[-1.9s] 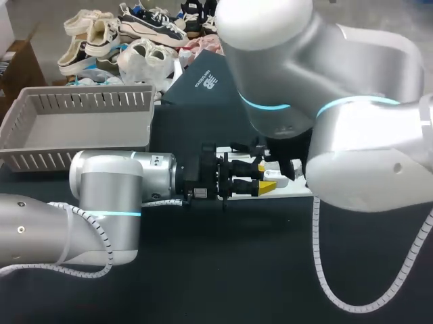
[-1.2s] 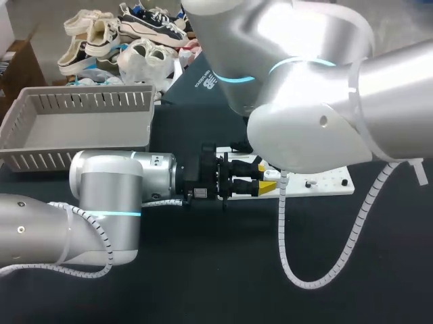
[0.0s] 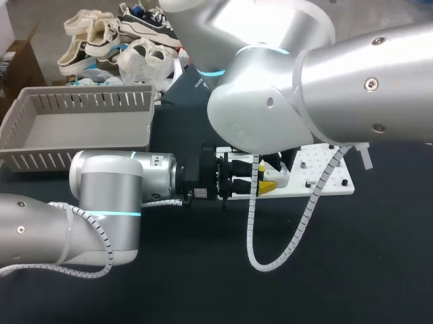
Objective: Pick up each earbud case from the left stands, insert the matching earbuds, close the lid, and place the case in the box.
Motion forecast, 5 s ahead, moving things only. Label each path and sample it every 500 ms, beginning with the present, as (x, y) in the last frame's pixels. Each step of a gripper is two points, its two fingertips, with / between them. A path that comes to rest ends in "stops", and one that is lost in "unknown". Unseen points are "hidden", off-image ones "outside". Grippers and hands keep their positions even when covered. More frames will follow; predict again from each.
robot's right gripper: (285, 169)/(292, 169) (284, 171)/(291, 171) (285, 171)/(291, 172) (285, 173)/(292, 173) (285, 174)/(292, 175) (285, 175)/(293, 175) (279, 174)/(296, 175) (276, 172)/(296, 173) (280, 175)/(313, 179) (282, 186)/(323, 188) (287, 183)/(330, 188)

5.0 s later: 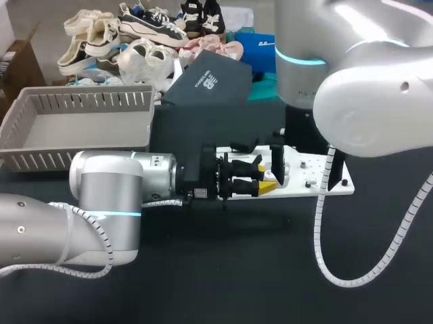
robot's right gripper: (287, 183)/(330, 188) (289, 181)/(331, 186) (287, 179)/(329, 184) (286, 177)/(329, 183) (292, 170)/(337, 178) (314, 167)/(353, 179) (320, 170)/(347, 179) (319, 175)/(341, 180) (315, 176)/(334, 181) (309, 180)/(326, 185) (308, 180)/(323, 186)

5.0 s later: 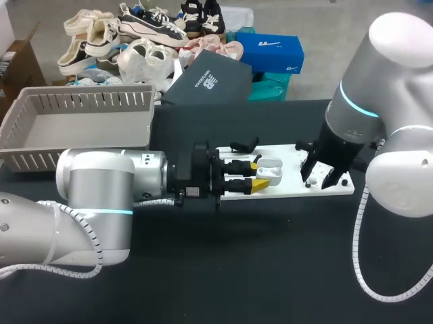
white earbud: (312, 182) (312, 182) (312, 182) (313, 180) (315, 177) (319, 172) (331, 164) (320, 164) (291, 163) (272, 161) (269, 159)
robot's right gripper: (308, 180)/(323, 186) (309, 180)/(323, 186) (308, 182)/(322, 187) (309, 182)/(320, 186) (310, 183)/(317, 185) (317, 175)/(323, 177) (333, 165)/(340, 168) (319, 167)/(327, 168) (284, 165)/(292, 165) (269, 163)/(277, 163) (265, 160)/(273, 160)

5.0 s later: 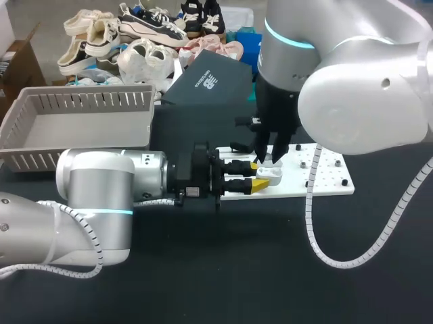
white earbud: (269, 159) (269, 160) (266, 162) (267, 165) (266, 166) (266, 166) (265, 167) (267, 167) (270, 166) (275, 162) (273, 160)

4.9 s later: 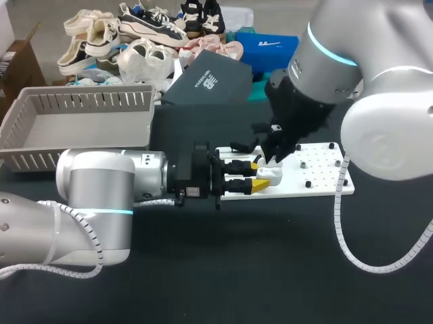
white earbud: (273, 160) (272, 161) (271, 162) (270, 164) (269, 164) (270, 164) (269, 165) (268, 166) (267, 167) stops
robot's right gripper: (269, 161)/(275, 160) (269, 158)/(276, 156) (267, 163)/(274, 161) (266, 164)/(272, 163) (265, 164)/(271, 162) (266, 163)/(272, 162) (265, 166)/(271, 164) (264, 167)/(270, 165) (263, 167)/(269, 165) (262, 168)/(268, 166) (261, 171)/(270, 168)

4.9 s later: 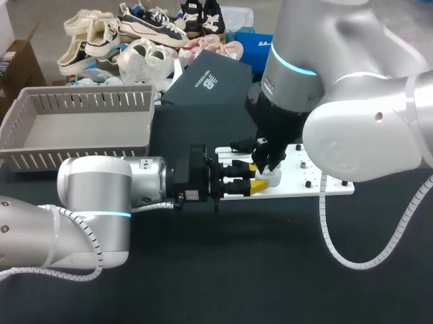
robot's right gripper: (262, 170)/(269, 168) (260, 170)/(272, 166) (272, 168)/(287, 164) (277, 177)/(293, 173) (269, 176)/(285, 172) (267, 168)/(287, 163) (259, 143)/(302, 147) (268, 147)/(309, 153) (278, 153)/(320, 157) (280, 159)/(324, 162) (279, 154)/(323, 160)

